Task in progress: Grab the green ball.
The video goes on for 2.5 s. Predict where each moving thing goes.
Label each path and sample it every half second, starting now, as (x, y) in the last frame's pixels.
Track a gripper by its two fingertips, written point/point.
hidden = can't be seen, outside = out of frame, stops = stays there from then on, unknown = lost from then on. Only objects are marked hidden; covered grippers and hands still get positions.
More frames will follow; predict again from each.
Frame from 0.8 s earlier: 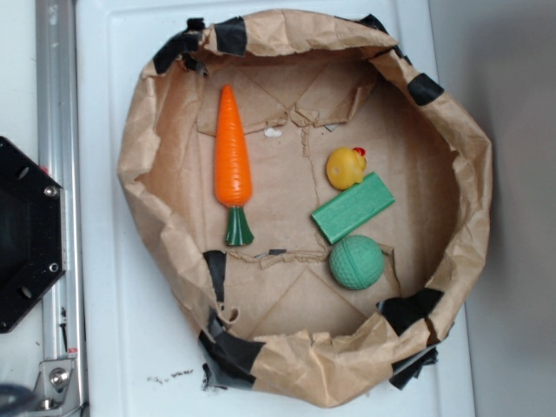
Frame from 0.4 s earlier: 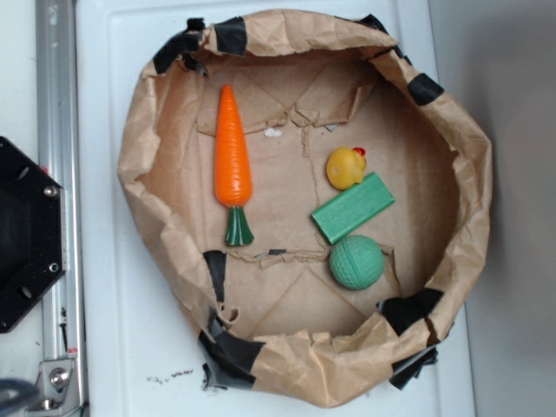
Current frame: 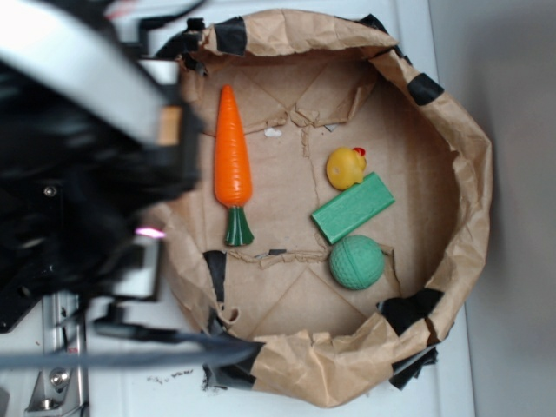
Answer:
green rectangular block: (353, 208) (353, 208) hidden (353, 208) (343, 199) (334, 190)
yellow rubber duck: (346, 168) hidden (346, 168) (346, 168) (338, 159) (330, 151)
robot's right gripper: (165, 130)/(147, 250) (306, 121)/(282, 219) (363, 195)/(329, 269) (375, 256)/(337, 323) (368, 251)/(352, 297) (302, 179)/(301, 229)

